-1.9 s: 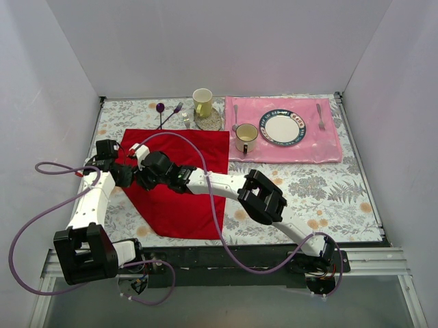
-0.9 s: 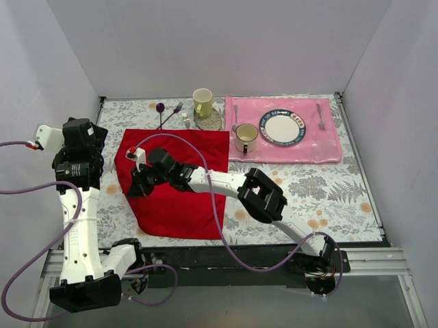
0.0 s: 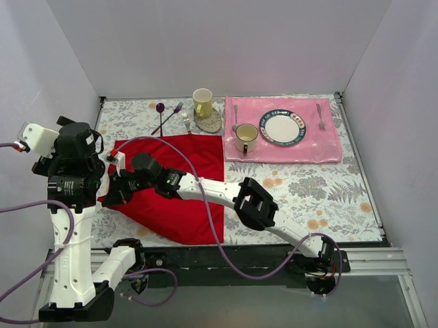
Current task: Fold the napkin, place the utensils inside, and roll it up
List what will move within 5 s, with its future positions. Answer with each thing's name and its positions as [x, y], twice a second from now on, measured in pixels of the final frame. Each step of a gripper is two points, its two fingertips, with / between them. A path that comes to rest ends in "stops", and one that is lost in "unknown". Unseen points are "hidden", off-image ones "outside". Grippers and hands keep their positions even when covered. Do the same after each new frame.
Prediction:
red cloth napkin: [170, 186] [171, 186] [183, 176] [185, 174] stops
robot's left gripper: [61, 161]/[77, 131] [69, 157]/[87, 129] [100, 147]/[119, 125] [115, 149]/[134, 129] [123, 150]/[141, 131] [124, 150]/[142, 131] [127, 152]/[145, 133] [132, 153]/[149, 135] [127, 158]/[140, 138] [126, 157]/[138, 137] [126, 153]/[136, 133]
robot's right gripper: [102, 204]/[102, 204] [124, 193]/[124, 193] [168, 154]/[168, 154] [187, 137]/[187, 137] [192, 134]/[192, 134] [202, 141]/[202, 141] [206, 133]/[206, 133] [208, 134]/[208, 134] [210, 137]/[210, 137] stops

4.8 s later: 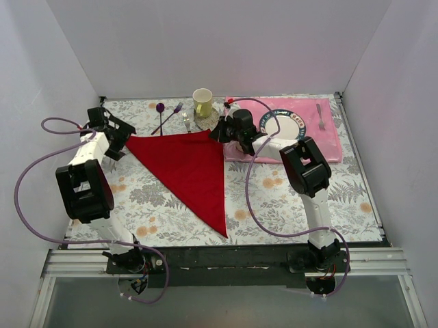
robot's left gripper: [124, 153]/[135, 133] [129, 150]/[138, 133] [128, 143]/[135, 129] [132, 141]/[137, 128] [133, 141]/[138, 128] [133, 142]/[139, 128] [132, 139]/[137, 126] [128, 139]/[132, 129] [122, 137]/[127, 127] [116, 139]/[125, 124] [104, 138]/[112, 122]
robot's right gripper: [210, 134]/[210, 134] [209, 134]/[216, 133] [202, 165]/[209, 161] [214, 213]/[215, 212] [211, 227]/[212, 226] [213, 227]/[214, 225] [218, 234]/[220, 233] [218, 234]/[219, 233] [217, 235]/[218, 234] [217, 238]/[218, 236] [216, 230]/[220, 224]

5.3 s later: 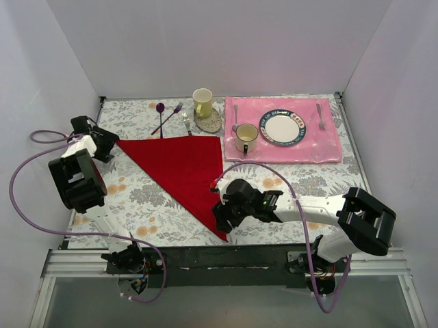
robot's left gripper: [113, 155]/[119, 141] [118, 158]/[123, 145] [121, 153]/[123, 148] [122, 150]/[123, 149] [117, 158]/[118, 157] [109, 160]/[119, 142] [149, 157]/[164, 142] [157, 161]/[174, 147] stops
robot's right gripper: [216, 229]/[224, 219] [222, 237]/[228, 231] [223, 237]/[226, 234] [223, 239]/[223, 239] [223, 248]/[223, 248] [210, 196]/[219, 190] [207, 152]/[214, 149] [209, 145]/[213, 143] [209, 148]/[213, 146] [210, 146]/[214, 144] [210, 142]/[210, 142]

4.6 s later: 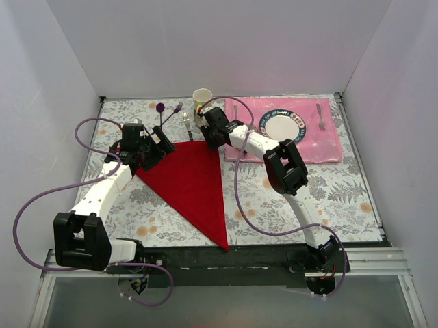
robot's left gripper: [159, 161]/[176, 148] [160, 161]/[177, 148] [160, 161]/[177, 148] [160, 161]/[177, 148] [152, 152]/[160, 143] [135, 151]/[137, 148] [146, 141]/[150, 134] [185, 131]/[192, 125] [186, 132]/[195, 129] [187, 134]/[191, 133] [184, 127]/[187, 127]
robot's right gripper: [210, 146]/[214, 144] [210, 141]/[210, 141] [212, 141]/[212, 141] [211, 142]/[216, 139] [207, 160]/[216, 154] [223, 219]/[224, 219] [222, 234]/[222, 234] [220, 226]/[223, 223] [229, 207]/[232, 204] [234, 206]/[238, 203] [238, 206]/[242, 203]

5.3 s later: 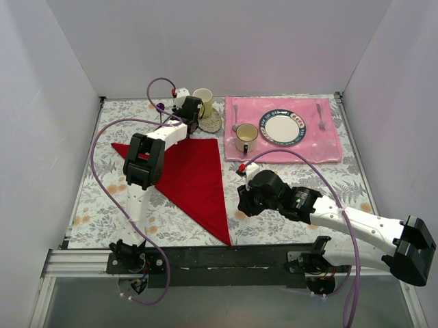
silver fork with black handle: [188, 131] hidden [163, 146] [166, 171] [166, 182] [167, 184] [166, 186] stops
robot's left gripper: [180, 121]/[183, 120] [166, 87]/[169, 85] [161, 131]/[164, 129] [163, 176]/[166, 174] [163, 184]/[166, 182] [163, 184]/[166, 182] [164, 187]/[167, 185] [164, 189]/[167, 187] stops
robot's right gripper: [239, 207]/[243, 204] [231, 196]/[239, 191] [207, 164]/[216, 158] [225, 168]/[236, 163] [239, 174]/[250, 169] [242, 176]/[253, 171] [243, 180]/[254, 175] [243, 181]/[254, 177] [243, 182]/[253, 177] [243, 184]/[254, 180] [242, 187]/[253, 182]

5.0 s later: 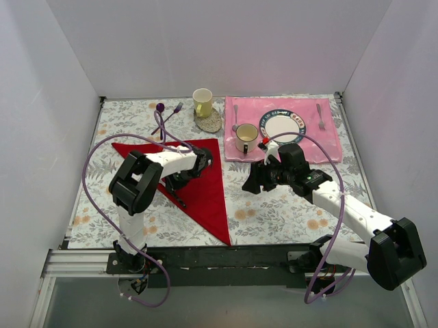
red cloth napkin: [183, 178] [184, 178] [185, 177] [186, 176] [186, 176] [186, 176] [186, 176] [186, 176] [187, 176] [190, 177] [193, 178]
robot's left gripper: [166, 189]/[169, 188] [167, 189]/[170, 187] [163, 187]/[178, 176] [134, 175]/[146, 153] [115, 175]/[120, 155] [115, 159]/[119, 148] [114, 150]/[117, 142] [117, 147]/[118, 145] [127, 137]/[128, 136] [148, 141]/[149, 140] [171, 156]/[172, 155]
robot's right gripper: [242, 187]/[253, 182] [242, 188]/[252, 183] [240, 190]/[250, 185] [210, 184]/[218, 176] [208, 195]/[217, 186] [218, 197]/[227, 188] [219, 194]/[227, 186] [219, 194]/[228, 185] [219, 196]/[228, 187] [223, 202]/[231, 194] [223, 204]/[232, 196]

